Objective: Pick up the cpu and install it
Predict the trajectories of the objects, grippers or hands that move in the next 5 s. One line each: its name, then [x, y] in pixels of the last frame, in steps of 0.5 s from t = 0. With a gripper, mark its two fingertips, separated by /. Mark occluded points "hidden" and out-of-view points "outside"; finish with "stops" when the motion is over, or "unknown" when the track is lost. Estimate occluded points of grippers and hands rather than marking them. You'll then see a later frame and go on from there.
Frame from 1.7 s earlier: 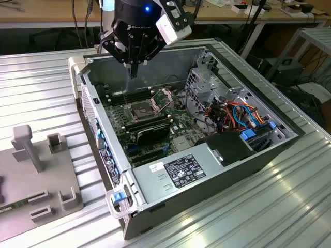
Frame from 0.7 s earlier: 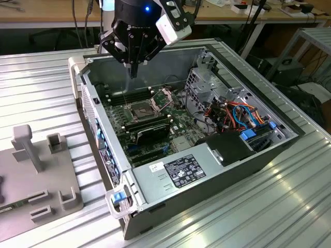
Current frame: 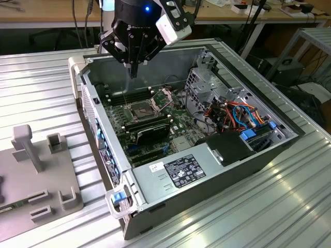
gripper: [132, 76]/[132, 76] [131, 76]/[131, 76] [129, 77]/[128, 77] [124, 77]/[124, 77] [120, 78]/[119, 78] [116, 79]/[115, 79] [111, 79]/[111, 79] [107, 80]/[107, 80] [101, 81]/[101, 81] [94, 82]/[94, 82] [90, 83]/[90, 83]

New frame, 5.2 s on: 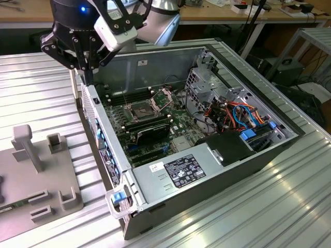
gripper: [88, 83]/[88, 83] [83, 84]/[83, 84] [74, 86]/[74, 86] [63, 88]/[63, 88] [52, 90]/[51, 90] [41, 92]/[40, 92] [30, 93]/[30, 94] [21, 95]/[20, 95] [11, 97]/[10, 97] [2, 99]/[1, 99] outside

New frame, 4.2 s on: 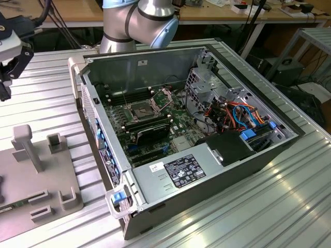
gripper: [7, 98]/[7, 98] outside outside outside outside outside outside outside outside outside outside

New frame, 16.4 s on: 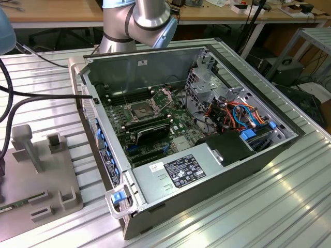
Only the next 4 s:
gripper: outside outside outside [1, 186]/outside stops

